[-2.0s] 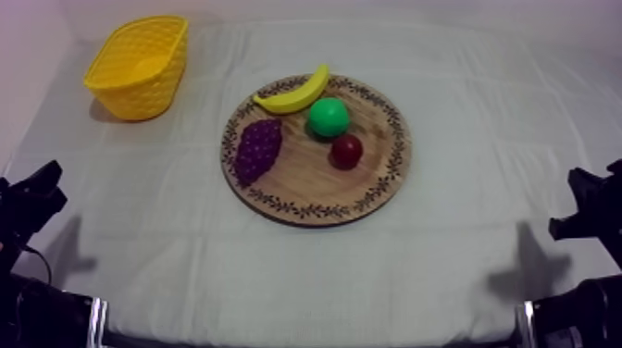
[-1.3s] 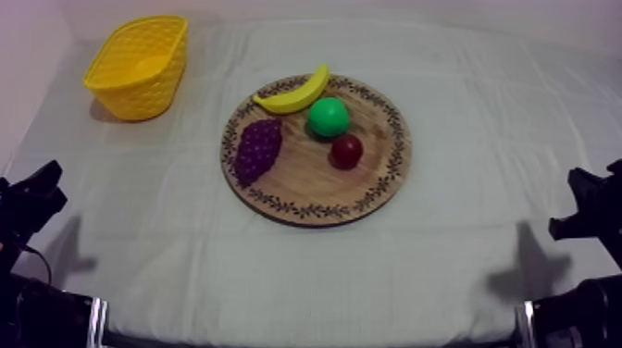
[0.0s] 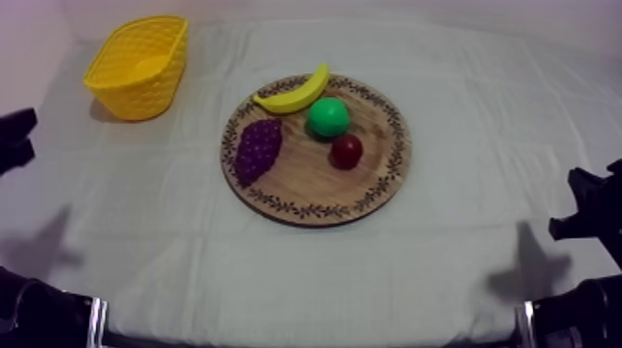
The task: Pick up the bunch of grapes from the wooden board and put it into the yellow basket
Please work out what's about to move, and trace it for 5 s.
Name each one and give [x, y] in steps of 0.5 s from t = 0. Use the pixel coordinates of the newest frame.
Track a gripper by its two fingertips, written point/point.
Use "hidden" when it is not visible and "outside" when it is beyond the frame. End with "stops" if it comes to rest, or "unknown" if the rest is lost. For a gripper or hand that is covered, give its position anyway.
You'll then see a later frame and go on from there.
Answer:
robot's left gripper: [32, 126]/[32, 126] [46, 20]/[46, 20] [145, 11]/[145, 11] [190, 63]/[190, 63] [224, 99]/[224, 99] [200, 115]/[242, 135] [197, 117]/[253, 143] [215, 136]/[271, 159] [230, 144]/[283, 168] [232, 146]/[283, 171] [238, 149]/[277, 167]

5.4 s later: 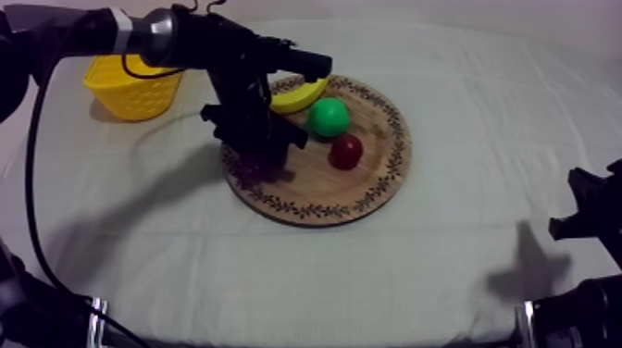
purple grape bunch: [257, 154] [230, 138] [174, 121] [108, 89] [105, 41] [121, 27] [137, 48] [141, 67] [144, 83] stops
robot's left gripper: [240, 149]/[277, 166] [228, 144]/[269, 162] [147, 116]/[190, 123] [79, 103]/[120, 99] [87, 48]/[125, 42] [106, 36]/[141, 30] [123, 61]/[156, 58] [113, 56]/[159, 51] [96, 62]/[131, 59] [76, 136]/[94, 137] [76, 193]/[89, 195]

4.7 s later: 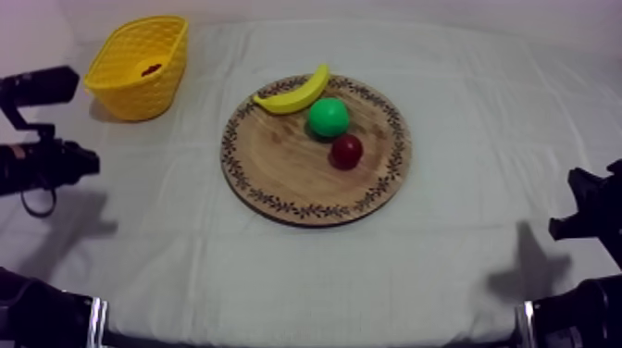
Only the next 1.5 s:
robot's left gripper: [80, 166]/[95, 168] [71, 197]/[81, 198] [68, 190]/[69, 190] [63, 179]/[63, 179]

